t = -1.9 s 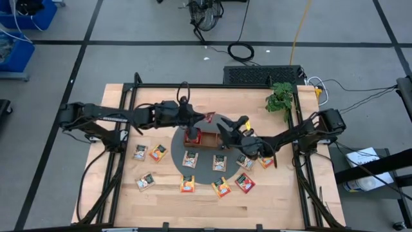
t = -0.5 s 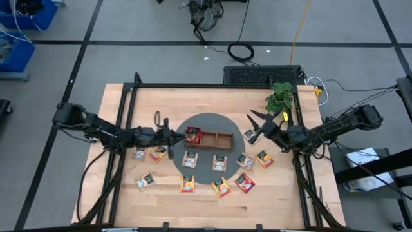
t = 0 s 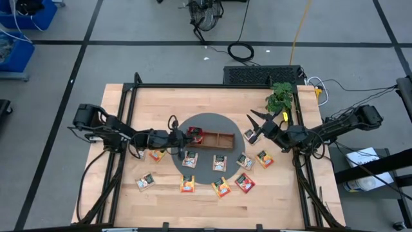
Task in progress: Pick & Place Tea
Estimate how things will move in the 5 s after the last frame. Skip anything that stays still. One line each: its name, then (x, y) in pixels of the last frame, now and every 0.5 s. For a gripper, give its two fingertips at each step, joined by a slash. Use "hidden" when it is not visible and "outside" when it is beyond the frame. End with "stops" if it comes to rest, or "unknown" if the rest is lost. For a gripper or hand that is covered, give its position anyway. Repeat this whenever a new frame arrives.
robot's left gripper: (196, 138)/(196, 138) (196, 137)/(197, 140) (194, 132)/(197, 142) (197, 138)/(197, 138) (197, 143)/(197, 144) (195, 139)/(195, 139) (194, 148)/(194, 148) (196, 141)/(196, 142) (183, 127)/(183, 132) (171, 127)/(171, 131) (159, 121)/(159, 125)

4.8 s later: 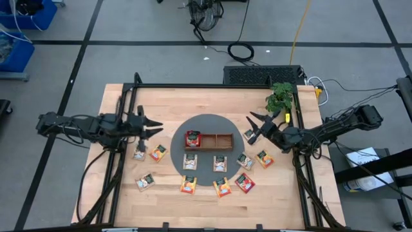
grey tea packet: (251, 136) (251, 136) (251, 136) (251, 136) (251, 136) hidden hidden hidden (228, 136) (219, 137) (218, 138)
robot's right gripper: (247, 114)/(250, 111) (252, 113)/(255, 110) (252, 116)/(255, 113) (251, 117)/(253, 114) (255, 132)/(258, 128) (249, 140)/(255, 132) (252, 144)/(256, 139) (252, 133)/(252, 133) (227, 134)/(227, 134) (218, 137)/(218, 137) (217, 137)/(217, 137)

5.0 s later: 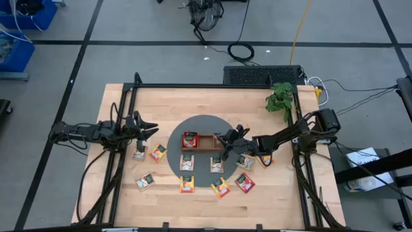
robot's right gripper: (217, 137)/(217, 137) (215, 139)/(218, 135) (214, 138)/(218, 132) (220, 139)/(220, 138) (221, 144)/(221, 144) (216, 137)/(216, 137) (217, 140)/(217, 140) (220, 145)/(220, 145) (217, 138)/(217, 138) (217, 140)/(217, 140) (240, 157)/(242, 152)

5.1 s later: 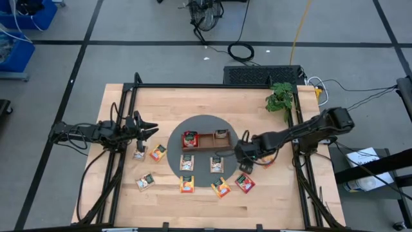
grey tea packet: hidden hidden hidden (245, 162) (245, 162) (245, 162) hidden hidden hidden hidden (265, 153)
robot's right gripper: (243, 162)/(246, 154) (242, 167)/(246, 158) (250, 166)/(253, 158) (253, 159)/(255, 154) (250, 154)/(250, 154) (244, 168)/(244, 168) (246, 157)/(246, 157) (243, 156)/(244, 153) (249, 158)/(253, 149) (250, 154)/(252, 147) (252, 152)/(252, 151)

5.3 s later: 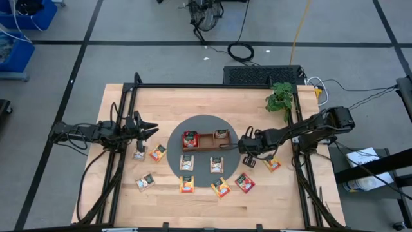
grey tea packet: (266, 153) (267, 150) (268, 148) (268, 146) hidden hidden hidden hidden hidden (252, 135) (251, 136)
robot's right gripper: (252, 151)/(252, 151) (242, 144)/(242, 144) (246, 141)/(246, 141) (269, 148)/(272, 145) (276, 157)/(289, 151) (267, 148)/(278, 144) (271, 144)/(280, 143) (262, 142)/(270, 140) (251, 150)/(256, 147) (245, 148)/(248, 145) (250, 136)/(252, 135)

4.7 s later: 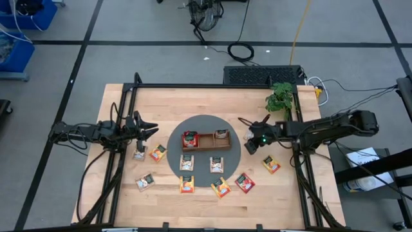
grey tea packet: (252, 135) (251, 137) (250, 138) (263, 148) (263, 150) (263, 150) hidden (259, 146) (257, 146) hidden hidden
robot's right gripper: (243, 144)/(246, 141) (249, 136)/(249, 135) (247, 139)/(247, 139) (270, 146)/(270, 146) (255, 141)/(255, 141) (263, 151)/(263, 151) (268, 152)/(268, 152) (265, 146)/(265, 146) (258, 142)/(258, 142) (262, 143)/(262, 143) (245, 155)/(245, 155)

